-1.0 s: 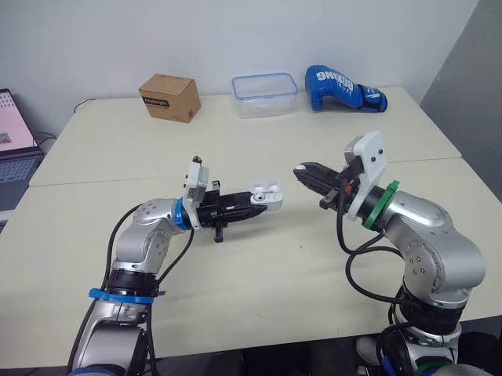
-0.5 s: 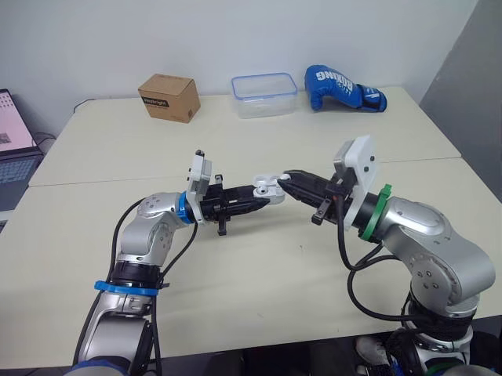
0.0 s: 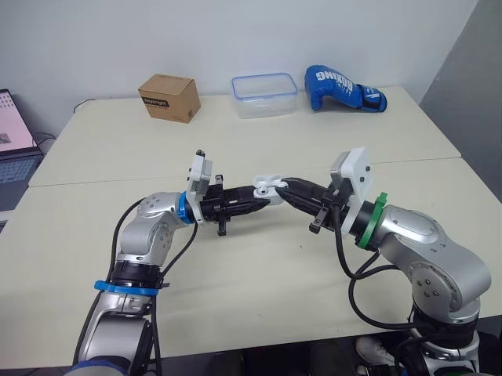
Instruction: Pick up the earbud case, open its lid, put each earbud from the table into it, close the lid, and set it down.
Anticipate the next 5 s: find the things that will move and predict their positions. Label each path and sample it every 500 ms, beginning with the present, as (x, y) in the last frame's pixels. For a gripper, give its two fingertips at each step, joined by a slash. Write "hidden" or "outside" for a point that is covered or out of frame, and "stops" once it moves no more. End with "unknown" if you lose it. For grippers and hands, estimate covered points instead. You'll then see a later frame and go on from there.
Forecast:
right gripper: (275, 188)/(282, 179) (275, 187)/(281, 177) (275, 187)/(281, 178) (277, 186)/(285, 174) (282, 178)/(295, 159) (287, 164)/(294, 154) (274, 169)/(276, 166) (264, 174)/(266, 171) (272, 178)/(273, 175) (267, 176)/(269, 173) (270, 181)/(271, 179)

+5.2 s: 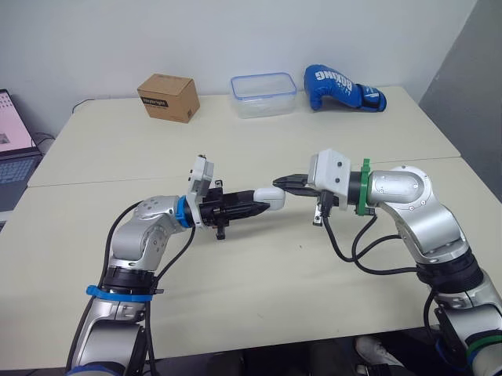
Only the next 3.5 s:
white earbud case: (269, 198) (266, 195) (273, 203) (275, 208) (272, 207) (269, 206) (272, 206) (275, 206)
left gripper: (270, 205)/(266, 193) (268, 199)/(264, 190) (276, 206)/(271, 200) (273, 212)/(266, 206) (263, 216)/(251, 209) (252, 220)/(235, 212) (233, 230)/(213, 218) (221, 237)/(198, 222)
right gripper: (272, 184)/(273, 182) (315, 169)/(315, 166) (327, 197)/(328, 194) (330, 205)/(331, 203) (330, 208)/(331, 205) (329, 211)/(330, 208) (323, 228)/(324, 224) (318, 240)/(320, 237)

